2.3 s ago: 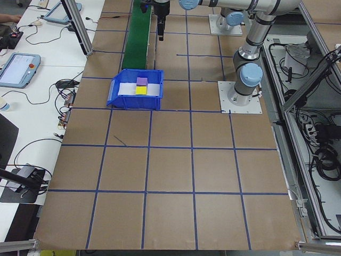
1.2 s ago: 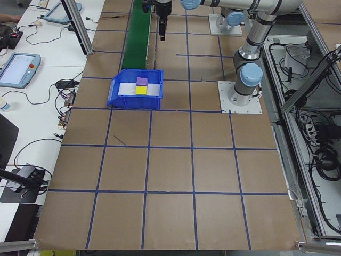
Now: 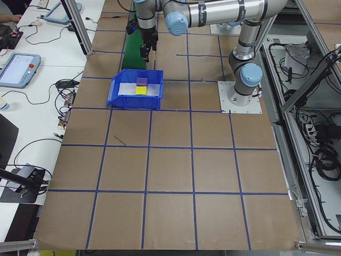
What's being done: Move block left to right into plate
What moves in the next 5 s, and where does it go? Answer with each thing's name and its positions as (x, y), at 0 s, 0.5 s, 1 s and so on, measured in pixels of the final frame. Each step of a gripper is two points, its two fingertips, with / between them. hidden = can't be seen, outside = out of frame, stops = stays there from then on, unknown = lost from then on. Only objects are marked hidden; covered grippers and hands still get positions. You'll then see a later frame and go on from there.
yellow block: (141, 92) (141, 92) (141, 92) (141, 92) (141, 92) (140, 90) (139, 87) (138, 80) (138, 67) (137, 55) (137, 55)
robot's left gripper: (147, 61)/(154, 51) (135, 77)/(147, 69) (130, 85)/(144, 79) (131, 88)/(146, 86) (134, 92)/(147, 89) (140, 93)/(143, 92) (137, 90)/(140, 89) (136, 80)/(139, 79) (135, 67)/(137, 65) (137, 54)/(138, 52) (138, 53)/(138, 50)

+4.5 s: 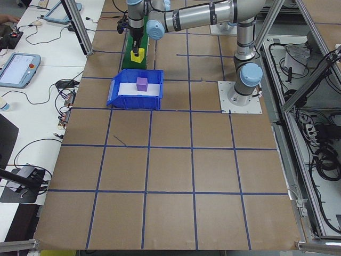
yellow block: (137, 55) (137, 55) (136, 55) (136, 54) (136, 51) (137, 49) (137, 46) (137, 43) (138, 40) (138, 37) (138, 34)
robot's left gripper: (137, 54)/(138, 52) (138, 53)/(138, 50) (137, 54)/(137, 47) (136, 57)/(136, 47) (135, 52)/(135, 41) (134, 60)/(138, 50) (133, 73)/(143, 65) (136, 80)/(149, 74) (134, 83)/(148, 80) (135, 85)/(148, 83) (138, 85)/(142, 85)

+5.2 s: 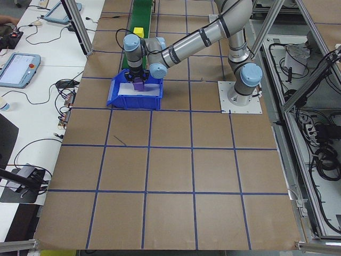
yellow block: (139, 33) hidden hidden hidden hidden hidden hidden (141, 13) (141, 12) (142, 10) (142, 8)
purple block: (139, 84) (137, 73) (136, 62) (139, 53) (138, 53) (136, 54) (136, 51) (137, 48) (137, 45) (138, 42) (138, 39)
robot's left gripper: (136, 84)/(140, 83) (131, 76)/(134, 74) (137, 61)/(138, 59) (140, 54)/(141, 51) (139, 56)/(140, 50) (136, 58)/(137, 48) (135, 54)/(136, 44) (146, 52)/(147, 43) (162, 48)/(163, 38) (160, 43)/(162, 33) (162, 40)/(164, 30)
robot's right gripper: outside outside outside outside outside outside outside outside (140, 4)/(142, 2) (139, 7)/(141, 5) (140, 10)/(141, 8)

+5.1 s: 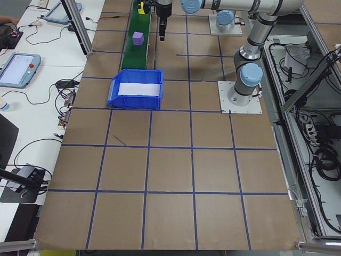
purple block: (138, 38) (138, 35) (139, 32) (139, 30) (140, 27) (140, 24) (141, 21) (141, 19) (141, 16) (142, 14) (142, 12)
robot's right gripper: (140, 10)/(141, 9) (143, 7)/(143, 6) outside outside outside outside outside outside outside outside outside

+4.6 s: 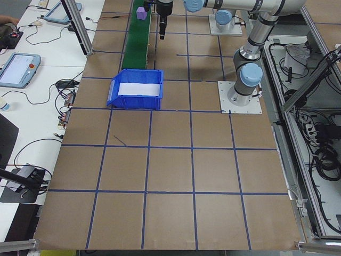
robot's right gripper: outside (142, 0)/outside (140, 6)/(144, 3) (141, 12)/(143, 10) (143, 6)/(144, 5) outside outside outside outside outside outside

